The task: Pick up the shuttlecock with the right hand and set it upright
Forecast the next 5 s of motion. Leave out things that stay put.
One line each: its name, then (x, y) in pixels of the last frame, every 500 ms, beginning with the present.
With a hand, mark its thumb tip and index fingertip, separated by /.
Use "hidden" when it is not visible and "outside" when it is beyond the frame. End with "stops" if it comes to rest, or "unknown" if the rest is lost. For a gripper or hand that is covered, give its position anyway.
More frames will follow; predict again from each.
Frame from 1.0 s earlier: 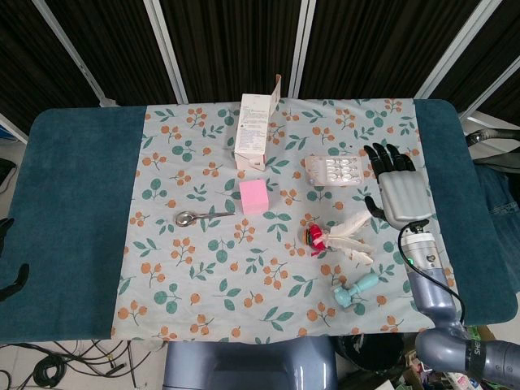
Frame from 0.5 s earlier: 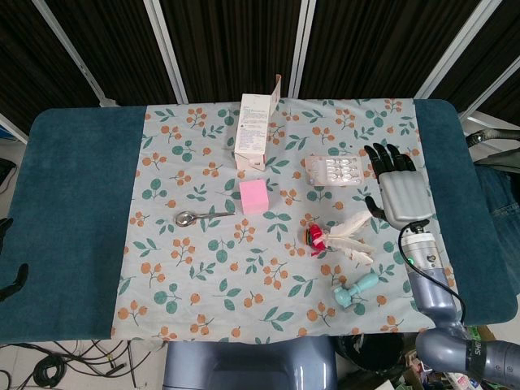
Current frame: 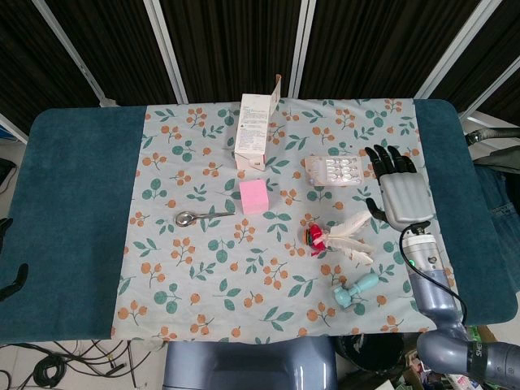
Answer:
white feather shuttlecock with red base: (339, 238) (339, 238) (339, 238) (339, 238) (339, 238) (339, 238) (338, 237) (338, 237) (329, 234) (315, 231) (305, 229)
right robot hand: (369, 200)/(367, 149) (374, 221)/(370, 171) (379, 255)/(376, 212) (374, 264)/(371, 237) (369, 258)/(367, 242) (363, 254)/(362, 242) (360, 251)/(360, 243) (359, 249)/(359, 242) (341, 242)/(341, 236) (314, 235)/(312, 229) (295, 237)/(292, 228)

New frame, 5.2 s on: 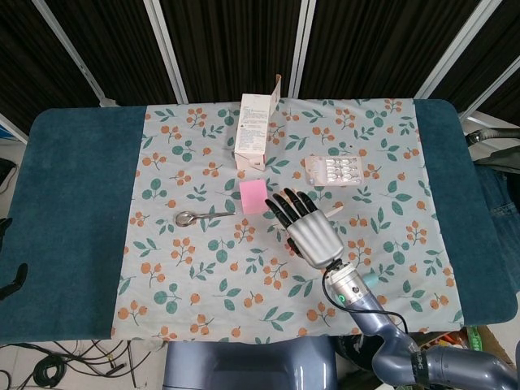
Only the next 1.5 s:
right robot hand: (290, 240)/(288, 230) (338, 226)/(331, 183) (401, 235)/(400, 185) (440, 257)/(447, 209)

